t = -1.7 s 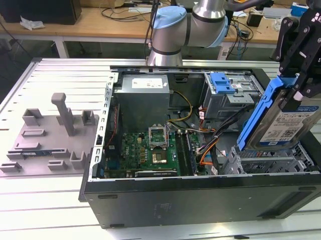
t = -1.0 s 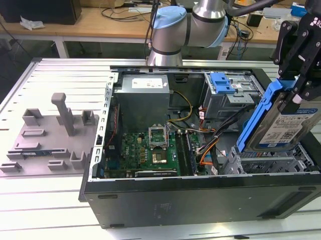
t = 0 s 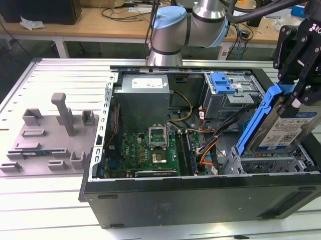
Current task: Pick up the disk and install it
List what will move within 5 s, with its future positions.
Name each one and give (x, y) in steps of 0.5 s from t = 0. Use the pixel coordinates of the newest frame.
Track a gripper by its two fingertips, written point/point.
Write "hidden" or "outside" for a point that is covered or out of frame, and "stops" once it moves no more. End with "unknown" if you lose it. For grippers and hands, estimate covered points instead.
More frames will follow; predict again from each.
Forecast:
hard disk in blue caddy: (282, 122) (281, 124) (280, 125) (279, 127) (278, 129) (276, 132) (270, 141) (264, 149) (258, 158) (253, 165) (253, 165)
gripper: (277, 101)/(285, 114) (276, 103)/(284, 115) (275, 105)/(283, 117) (274, 107)/(282, 119) (272, 109)/(281, 121) (271, 111)/(279, 124) (270, 113)/(278, 125) (267, 119)/(274, 132) (264, 119)/(275, 138) stops

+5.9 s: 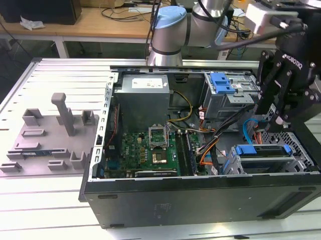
gripper: (261, 114)/(272, 131) (261, 114)/(273, 128) (266, 114)/(278, 128) (266, 115)/(276, 129) (264, 113)/(274, 125) (261, 107)/(272, 118) (270, 107)/(281, 118) (273, 107)/(284, 117) (271, 109)/(281, 119) (270, 108)/(280, 117) (269, 106)/(278, 114)

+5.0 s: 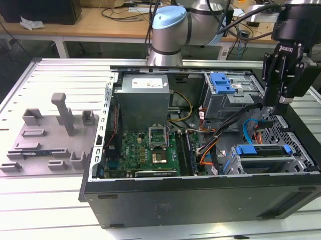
gripper: (269, 106)/(278, 114) (268, 108)/(278, 116) (266, 111)/(275, 118) (266, 115)/(273, 121) (266, 119)/(271, 123) stops

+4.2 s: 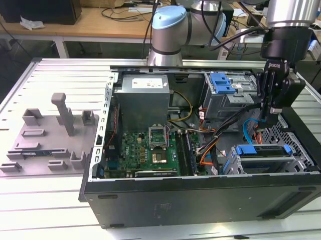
gripper: (266, 121)/(271, 124) (266, 121)/(271, 124) (268, 122)/(269, 123) (268, 122)/(269, 123) (268, 123)/(269, 124) (269, 123)/(270, 125) (268, 122)/(270, 124) (269, 122)/(270, 123) (270, 123)/(271, 124) (272, 125)/(273, 127) (273, 127)/(275, 129)

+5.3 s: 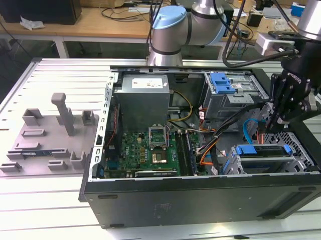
black power connector with red and orange wires: (269, 130) (270, 131) (271, 132) (273, 133) (274, 134) (275, 135) (275, 136) (275, 137) stops
gripper: (274, 128)/(275, 130) (275, 127)/(276, 130) (276, 128)/(277, 131) (277, 129)/(278, 131) (278, 131)/(280, 133) (280, 134)/(281, 136) (281, 135)/(282, 138) (281, 135)/(282, 138) (281, 137)/(282, 139) stops

